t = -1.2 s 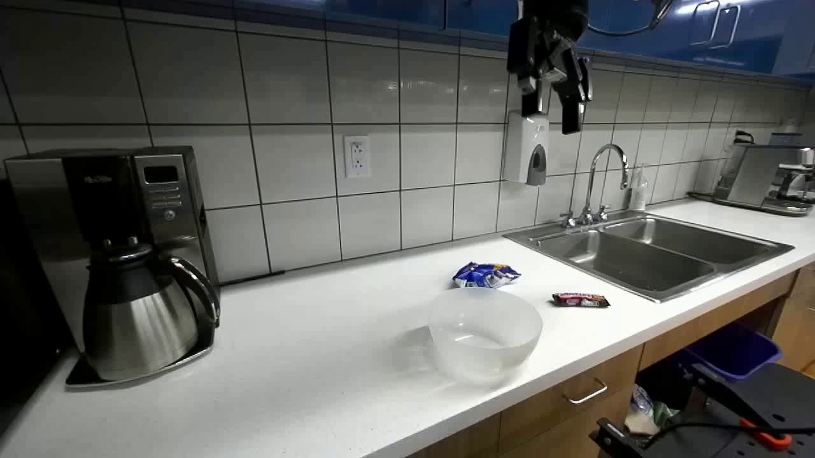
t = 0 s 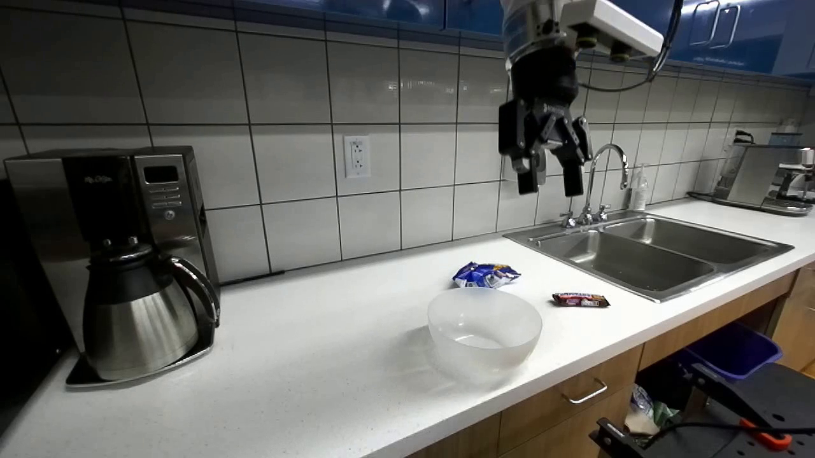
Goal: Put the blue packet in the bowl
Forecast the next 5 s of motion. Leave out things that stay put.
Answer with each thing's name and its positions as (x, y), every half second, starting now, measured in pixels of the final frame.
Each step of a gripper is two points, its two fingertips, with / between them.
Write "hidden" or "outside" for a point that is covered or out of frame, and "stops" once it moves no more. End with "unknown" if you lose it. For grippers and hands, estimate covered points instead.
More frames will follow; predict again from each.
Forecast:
gripper: (571, 195)/(532, 192) (559, 253)/(511, 259) (537, 264)/(488, 267) (524, 267)/(478, 269) (512, 263)/(471, 264) (516, 258)/(479, 258) (517, 255)/(483, 254) (508, 258)/(476, 255) (497, 266)/(466, 264) (490, 269)/(467, 267) (480, 270)/(475, 270)

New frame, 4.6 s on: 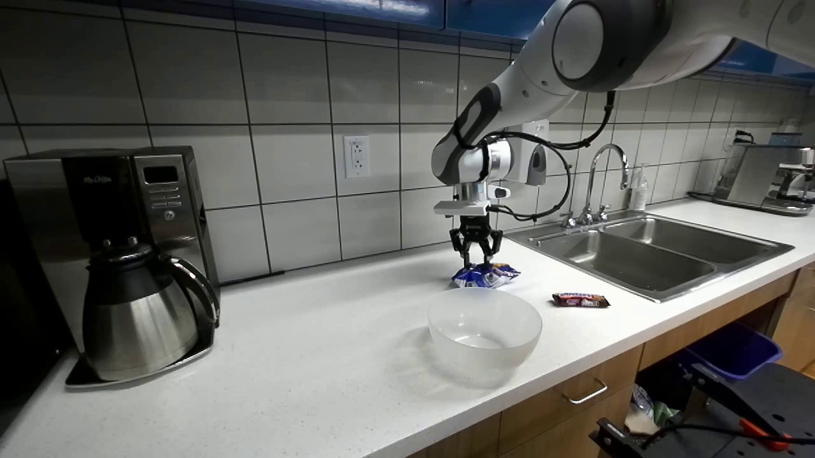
blue snack packet: (485, 275) (480, 271) (474, 247) (472, 244) (472, 244) (482, 265) (492, 285) (483, 308) (478, 323) stops
gripper: (487, 270)/(468, 268) (478, 269)/(476, 268) (473, 243)/(472, 243) (466, 231)/(466, 231) (473, 239)/(472, 239) (488, 251)/(487, 251) (490, 278)/(490, 278) (481, 302)/(481, 302) (478, 323)/(470, 324) (500, 295)/(463, 301) (523, 247)/(472, 253)

